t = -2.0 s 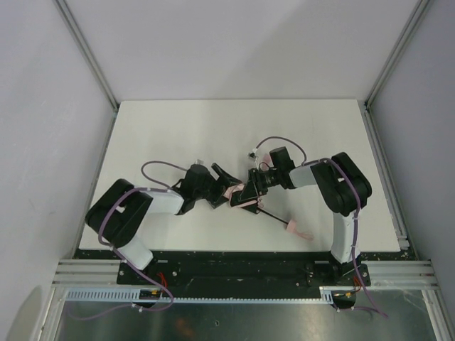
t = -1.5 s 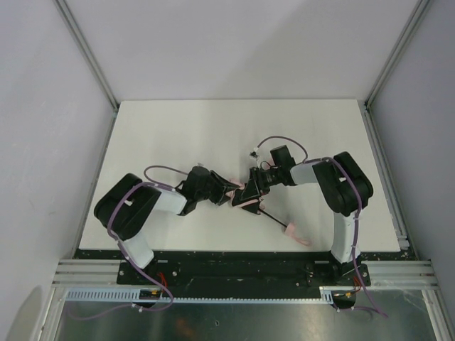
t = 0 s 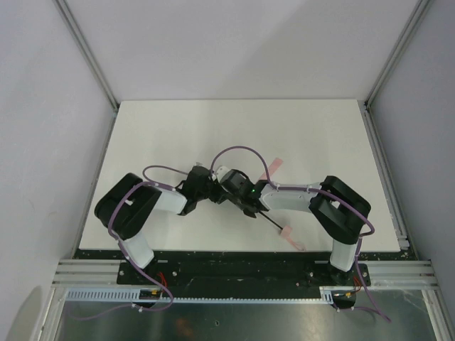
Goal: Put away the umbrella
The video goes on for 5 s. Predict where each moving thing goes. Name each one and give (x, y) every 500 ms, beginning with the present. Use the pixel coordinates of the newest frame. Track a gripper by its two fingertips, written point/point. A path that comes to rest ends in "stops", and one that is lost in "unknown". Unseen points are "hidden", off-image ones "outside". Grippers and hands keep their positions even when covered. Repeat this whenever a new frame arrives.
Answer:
pink folding umbrella: (252, 204) (251, 201) (250, 202) (250, 203) (250, 204) (250, 203) (248, 202) (247, 199) stops
robot's left gripper: (233, 193)/(237, 186) (220, 198)/(228, 183) (229, 197)/(236, 182) (231, 197)/(234, 190) (231, 197)/(234, 191) (232, 196)/(235, 190) (230, 193)/(233, 187) (222, 195)/(230, 182) (214, 196)/(225, 183) (220, 189)/(231, 177) (223, 187)/(228, 182)
robot's right gripper: (240, 199)/(245, 192) (235, 194)/(240, 189) (233, 198)/(236, 194) (233, 199)/(236, 196) (232, 201)/(241, 192) (236, 207)/(248, 191) (237, 199)/(242, 193) (232, 198)/(236, 194) (232, 196)/(235, 194) (234, 197)/(237, 196) (234, 198)/(238, 197)

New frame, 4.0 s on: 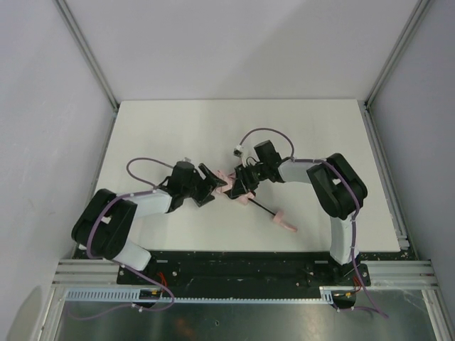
pink folding umbrella: (245, 196) (246, 197) (245, 199) (243, 200) (242, 200) (241, 202) (243, 200) (243, 203) stops
robot's left gripper: (214, 196)/(225, 183) (221, 189)/(231, 178) (222, 187)/(227, 182) (220, 189)/(225, 184) (219, 190)/(224, 184) (219, 191)/(224, 184) (214, 194)/(228, 180) (225, 189)/(229, 184) (226, 190)/(229, 186) (226, 191)/(229, 187) (223, 192)/(229, 186)
robot's right gripper: (232, 196)/(235, 194) (234, 197)/(237, 196) (234, 198)/(238, 197) (233, 194)/(244, 187) (224, 202)/(236, 191) (229, 197)/(232, 194) (227, 196)/(231, 194) (228, 198)/(231, 197) (226, 198)/(238, 193) (228, 202)/(239, 193) (230, 198)/(237, 193)

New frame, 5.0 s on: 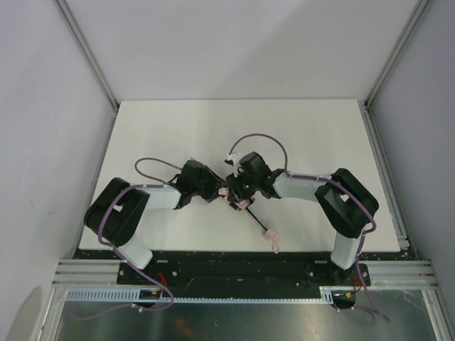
pink folding umbrella: (243, 205) (244, 204) (244, 205) (247, 206) (247, 206) (248, 207) (248, 209) (248, 208) (253, 199) stops
robot's left gripper: (222, 194)/(229, 185) (225, 194)/(232, 187) (229, 193)/(232, 189) (230, 196)/(233, 191) (229, 196)/(232, 191) (225, 202)/(236, 188) (229, 199)/(237, 191) (232, 192)/(237, 187) (243, 177)/(246, 174) (244, 177)/(243, 173) (243, 182)/(240, 174)
robot's right gripper: (230, 198)/(236, 193) (229, 196)/(234, 195) (228, 198)/(237, 195) (226, 205)/(240, 194) (233, 197)/(238, 194) (233, 199)/(238, 195) (230, 202)/(235, 198) (229, 201)/(242, 194) (259, 166)/(277, 167) (272, 162)/(278, 177) (253, 167)/(254, 185)

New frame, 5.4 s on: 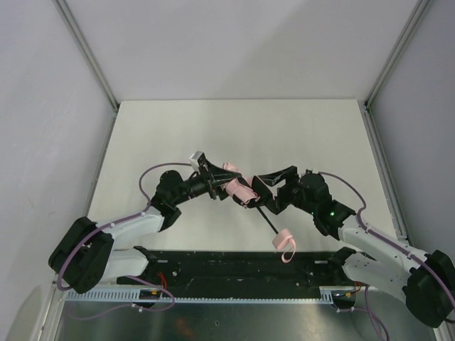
pink folding umbrella: (252, 200) (255, 200) (259, 205) (260, 204) (256, 206) (247, 214) (242, 213) (237, 196) (225, 172) (223, 175) (227, 189)
robot's left gripper: (243, 183)/(241, 175) (246, 184)/(244, 175) (247, 186)/(247, 179) (248, 187)/(250, 181) (244, 188)/(249, 182) (237, 199)/(243, 192) (235, 203)/(240, 195) (232, 182)/(238, 175) (209, 150)/(219, 152) (235, 186)/(243, 192) (230, 185)/(238, 189)
robot's right gripper: (255, 177)/(257, 196) (250, 176)/(250, 190) (265, 171)/(265, 171) (268, 170)/(268, 170) (241, 186)/(241, 186) (230, 196)/(230, 196) (216, 209)/(217, 208) (205, 230)/(211, 216) (244, 181)/(257, 171) (250, 188)/(265, 181) (252, 194)/(268, 187)

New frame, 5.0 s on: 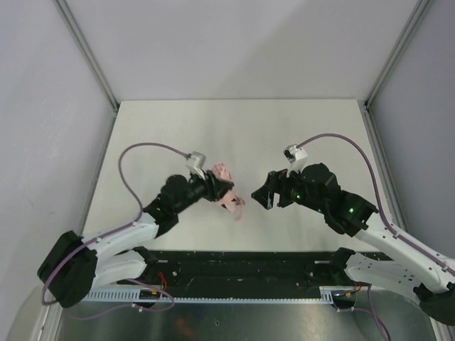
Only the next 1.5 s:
pink folding umbrella: (227, 190) (178, 190) (146, 193) (144, 191)
robot's left gripper: (228, 182)/(234, 184) (165, 182)/(167, 175) (133, 200)/(131, 180) (134, 189)/(132, 169)
robot's right gripper: (252, 194)/(269, 188) (247, 201)/(262, 194) (246, 202)/(261, 194) (244, 201)/(258, 193)

